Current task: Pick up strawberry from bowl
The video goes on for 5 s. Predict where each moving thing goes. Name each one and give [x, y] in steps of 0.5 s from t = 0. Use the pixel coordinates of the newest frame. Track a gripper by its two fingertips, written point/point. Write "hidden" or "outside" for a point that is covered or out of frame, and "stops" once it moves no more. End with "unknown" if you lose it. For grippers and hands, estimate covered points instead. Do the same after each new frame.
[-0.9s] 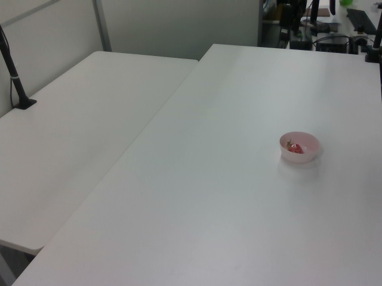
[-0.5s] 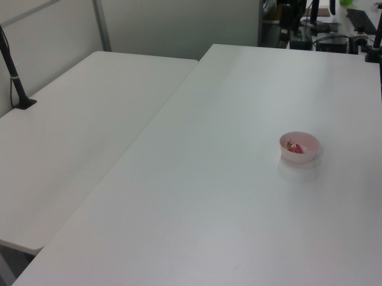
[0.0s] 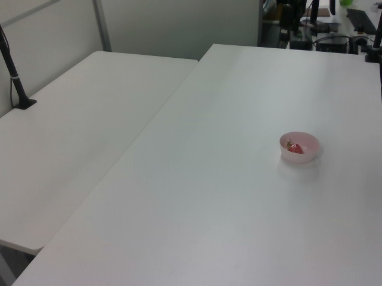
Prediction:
red strawberry: [295, 149] [295, 149] [295, 149] [295, 149] [295, 149] [294, 148] [284, 122] [276, 102] [270, 111] stops
gripper: [294, 31]/[284, 41] [299, 51]/[302, 64] [308, 104]/[313, 117] [301, 133]/[300, 147] [299, 142]/[297, 154] [297, 148]/[296, 154] [282, 121]/[280, 126] [280, 92]/[278, 96] [271, 109]/[270, 113] [271, 95]/[265, 106] [281, 53]/[273, 64]

